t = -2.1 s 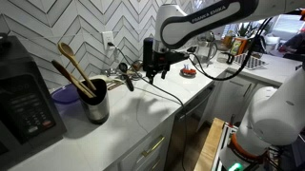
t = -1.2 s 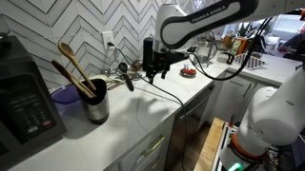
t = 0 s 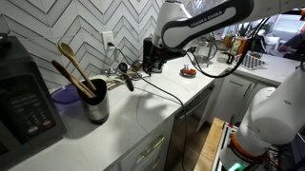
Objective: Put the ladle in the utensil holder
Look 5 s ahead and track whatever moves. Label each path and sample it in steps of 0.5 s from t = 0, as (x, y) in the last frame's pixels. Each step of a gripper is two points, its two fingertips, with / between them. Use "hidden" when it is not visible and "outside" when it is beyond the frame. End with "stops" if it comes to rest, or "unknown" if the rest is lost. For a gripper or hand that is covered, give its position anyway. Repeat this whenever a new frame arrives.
metal ladle: (124, 74) (124, 74) (124, 74) (124, 74) (124, 74) (124, 74) (123, 75) (126, 75) (128, 75) (134, 75) (139, 79)
black-handled scoop: (127, 77) (127, 77) (127, 77) (127, 77) (126, 77) (126, 77) (125, 77) (127, 77) (129, 77) (136, 78) (137, 78)
gripper: (158, 69)/(147, 73) (156, 59)/(145, 63) (146, 64)/(136, 67) (140, 62)/(130, 65) (133, 66)/(123, 69) (126, 70)/(120, 72) (126, 72)/(120, 74) (124, 75)/(121, 75) (126, 73)/(124, 74) (138, 75)/(136, 77) (154, 84)/(152, 85)

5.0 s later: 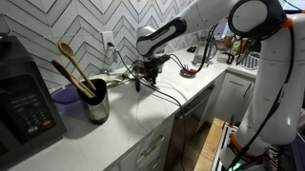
metal ladle: (139, 79) (139, 79) (139, 79) (139, 79) (139, 79) (140, 78) (147, 73) (159, 68) (163, 67) (160, 63) (151, 54)
gripper: (154, 84)/(152, 85) (157, 80)/(152, 84) (157, 77)/(150, 82) (153, 77)/(146, 82) (144, 81)/(141, 83) (141, 82)/(140, 82) (144, 73)/(144, 73) (160, 70)/(159, 70) (163, 71)/(162, 71) (161, 69)/(161, 69) (153, 57)/(153, 58)

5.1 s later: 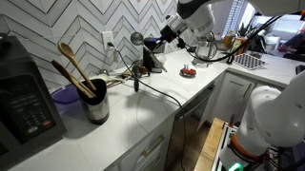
metal ladle: (148, 50) (118, 49) (107, 45) (98, 40) (89, 36) (78, 61) (77, 70) (77, 79) (76, 87) (76, 93) (76, 100)
gripper: (147, 55)/(146, 56) (116, 54)/(116, 54) (111, 52)/(111, 52) (88, 45)/(88, 44) (85, 47)/(85, 47) (77, 70)/(78, 71) (67, 65)/(67, 66) (69, 79)/(69, 79) (78, 95)/(78, 95) (81, 96)/(82, 97) (84, 83)/(87, 88)

